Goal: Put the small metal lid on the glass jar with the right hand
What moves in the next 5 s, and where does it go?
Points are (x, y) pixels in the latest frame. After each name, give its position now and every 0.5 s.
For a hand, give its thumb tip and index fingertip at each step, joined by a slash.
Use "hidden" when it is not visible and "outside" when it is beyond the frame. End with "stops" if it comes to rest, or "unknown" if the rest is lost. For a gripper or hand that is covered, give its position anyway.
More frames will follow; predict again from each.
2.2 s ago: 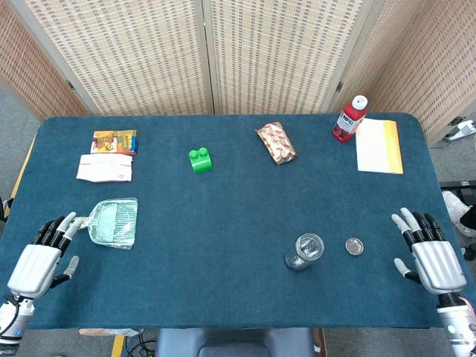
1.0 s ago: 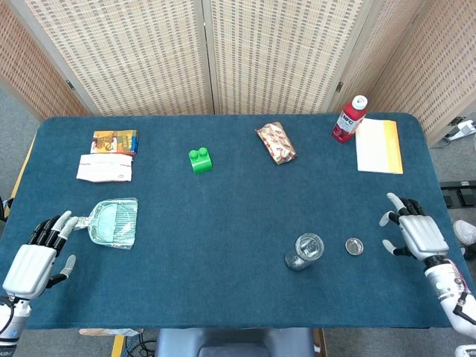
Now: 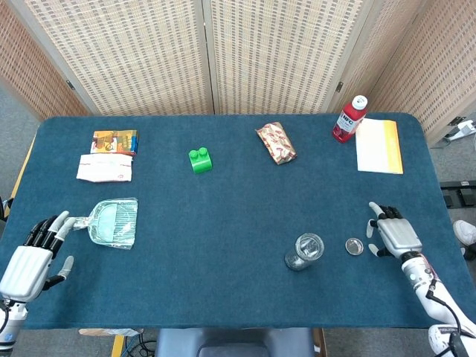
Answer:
small round metal lid: (355, 246) (355, 246) (355, 246) (355, 246) (356, 251) (356, 249) (352, 244) (341, 238) (320, 237) (312, 244) (310, 246)
left robot hand: (71, 258)/(74, 219) (70, 258)/(72, 219) (68, 258)/(71, 219) (68, 259)/(70, 219) (67, 259)/(69, 219) (68, 258)/(70, 219) (69, 257)/(71, 219) (70, 257)/(72, 219) (66, 257)/(68, 218) stops
right robot hand: (370, 246)/(369, 236) (364, 245)/(362, 236) (359, 247)/(357, 238) (357, 248)/(356, 241) (356, 250)/(357, 244) (354, 247)/(357, 243) (351, 242)/(354, 239) (340, 236)/(343, 232) (319, 235)/(322, 231) (308, 241)/(311, 237) (314, 245)/(310, 235)

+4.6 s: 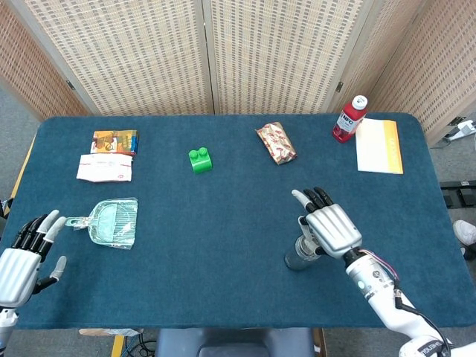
right robot hand: (306, 242)/(309, 239) (315, 245)/(310, 234) (315, 245)/(302, 221) (321, 263)/(306, 235) (327, 268)/(312, 240) (328, 271)/(313, 242) (323, 271)/(308, 243) (321, 272)/(307, 246) (321, 272)/(307, 245) (328, 269)/(313, 238) (372, 261)/(359, 219)

